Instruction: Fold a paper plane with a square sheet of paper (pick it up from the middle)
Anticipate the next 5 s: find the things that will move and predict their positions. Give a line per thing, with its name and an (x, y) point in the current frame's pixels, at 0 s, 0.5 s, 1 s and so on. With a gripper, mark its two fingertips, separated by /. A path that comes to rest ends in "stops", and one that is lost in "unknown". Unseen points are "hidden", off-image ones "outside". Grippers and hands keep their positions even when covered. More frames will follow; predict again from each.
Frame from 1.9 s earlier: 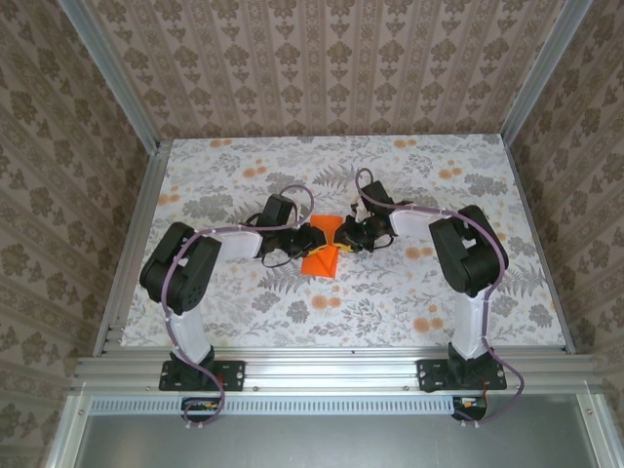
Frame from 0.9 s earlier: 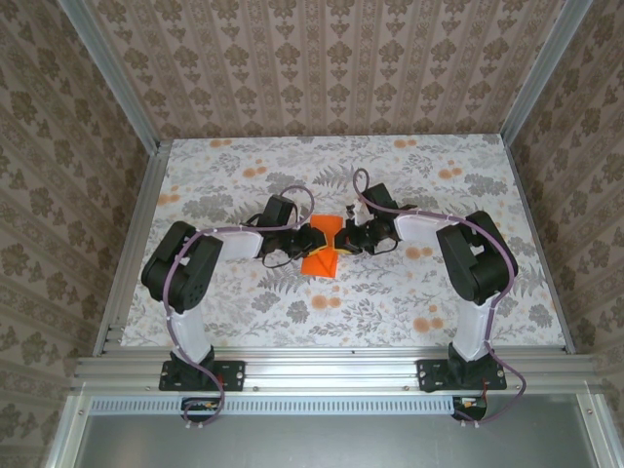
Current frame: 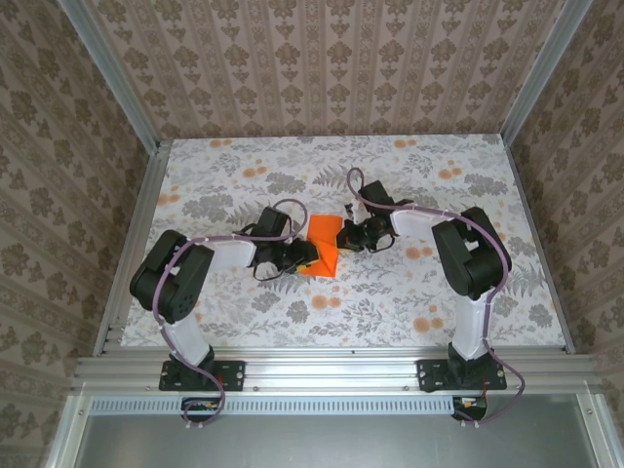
robot's left gripper: (309, 264)/(317, 259) (308, 266)/(313, 264) (308, 267)/(310, 266) (309, 267)/(310, 267) (309, 267)/(309, 267) (309, 267)/(309, 267) (319, 247)/(323, 246) (322, 246)/(324, 245) (321, 249)/(322, 248) stops

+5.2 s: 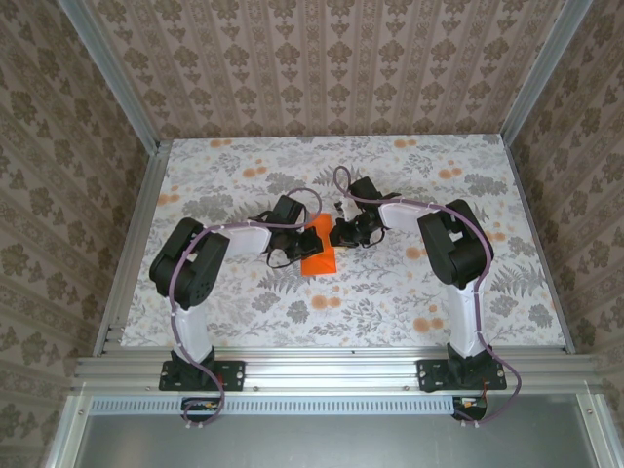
robot's right gripper: (331, 246)/(333, 246) (330, 246)/(333, 246) (331, 240)/(337, 242) (326, 256)/(328, 256) (327, 269)/(328, 269) (334, 272)/(336, 272) (326, 258)/(328, 258) (332, 267)/(334, 267) (334, 269)/(336, 270) stops

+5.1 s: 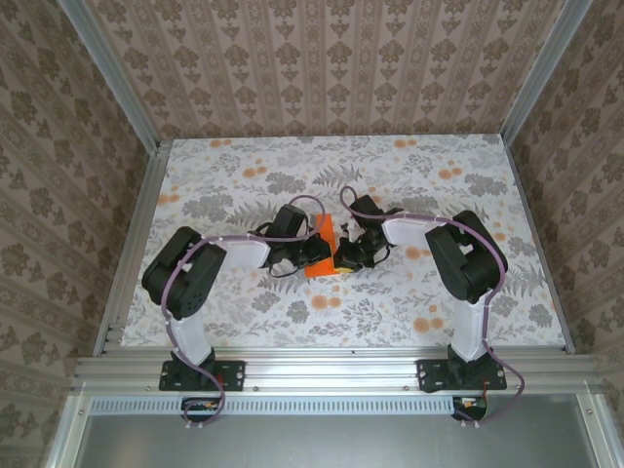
robot's left gripper: (328, 256)/(330, 255) (328, 259)/(329, 259) (326, 259)/(326, 258) (311, 249)/(312, 248) (293, 237)/(295, 237) (316, 253)/(318, 252) stops
robot's right gripper: (336, 270)/(338, 271) (336, 270)/(338, 271) (337, 271)/(339, 271) (337, 271)/(339, 271) (337, 271)/(339, 272) (338, 271)/(339, 272) (337, 270)/(340, 271) (322, 261)/(323, 262) (325, 266)/(327, 266) (344, 274)/(346, 275) (340, 254)/(352, 258)

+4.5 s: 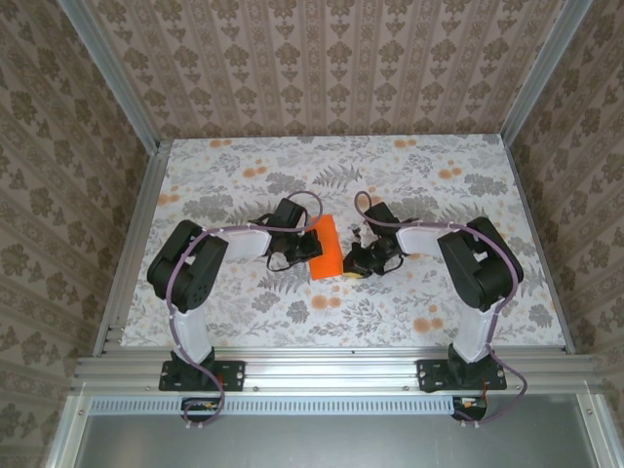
orange folded paper: (323, 247) (322, 246) (321, 246) (320, 246) (320, 243) (322, 241) (324, 241) (321, 238) (316, 234) (291, 228) (277, 230)
robot's left gripper: (318, 254)/(319, 254) (316, 253)/(320, 252) (291, 238)/(305, 229) (292, 249)/(308, 239) (301, 255)/(316, 244) (312, 252)/(321, 245) (316, 249)/(321, 245) (317, 246)/(320, 244) (317, 244)/(318, 244) (288, 220)/(288, 220) (282, 220)/(282, 220)
robot's right gripper: (344, 274)/(346, 275) (341, 255)/(352, 258) (327, 240)/(341, 242) (325, 247)/(333, 247) (331, 242)/(331, 242) (334, 243)/(335, 243) (334, 242)/(335, 243) (334, 243)/(336, 244) (333, 240)/(340, 244) (348, 211)/(367, 219) (368, 210)/(394, 219)

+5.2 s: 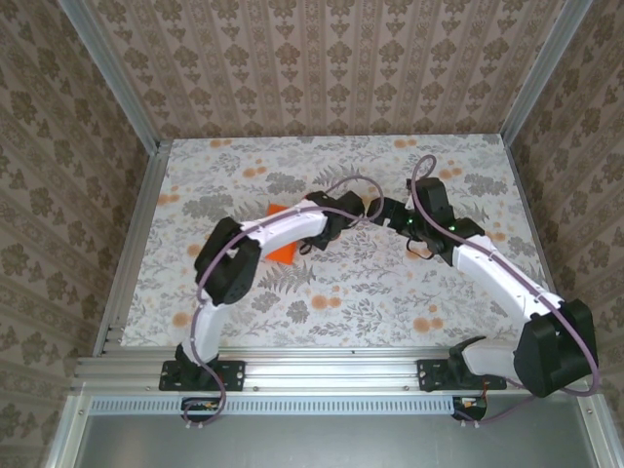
orange folded paper: (283, 234) (297, 234) (310, 236) (318, 238) (320, 243) (326, 254) (331, 266) (332, 267) (329, 267) (326, 265) (326, 263)
robot's left gripper: (299, 232)/(299, 232) (318, 245)/(323, 248) (337, 241)/(353, 246) (279, 226)/(302, 221) (247, 238)/(275, 226) (259, 238)/(284, 227) (321, 242)/(333, 239) (320, 250)/(328, 248) stops
robot's right gripper: (372, 211)/(399, 221) (405, 209)/(430, 227) (411, 213)/(435, 232) (343, 245)/(365, 258) (321, 260)/(327, 266) (338, 273)/(338, 274) (355, 291)/(356, 291) (355, 286)/(355, 286) (349, 282)/(350, 282) (336, 275)/(336, 275) (328, 274)/(329, 274)

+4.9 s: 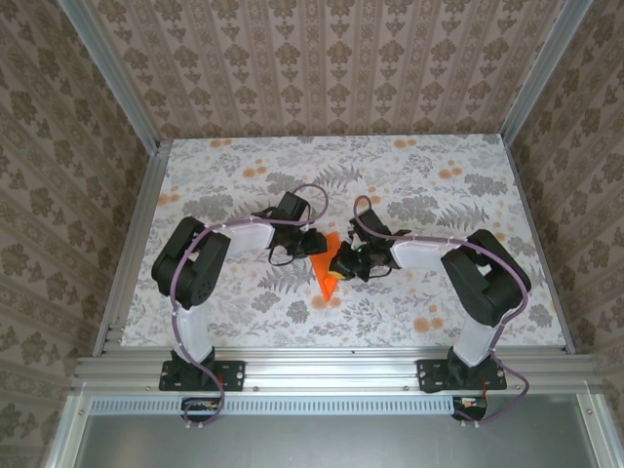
robot's left gripper: (317, 252)/(324, 250) (318, 252)/(324, 250) (318, 252)/(324, 250) (318, 252)/(324, 250) (318, 252)/(324, 251) (318, 252)/(324, 251) (304, 242)/(311, 239) (312, 261)/(315, 260) (320, 269)/(321, 269) stops

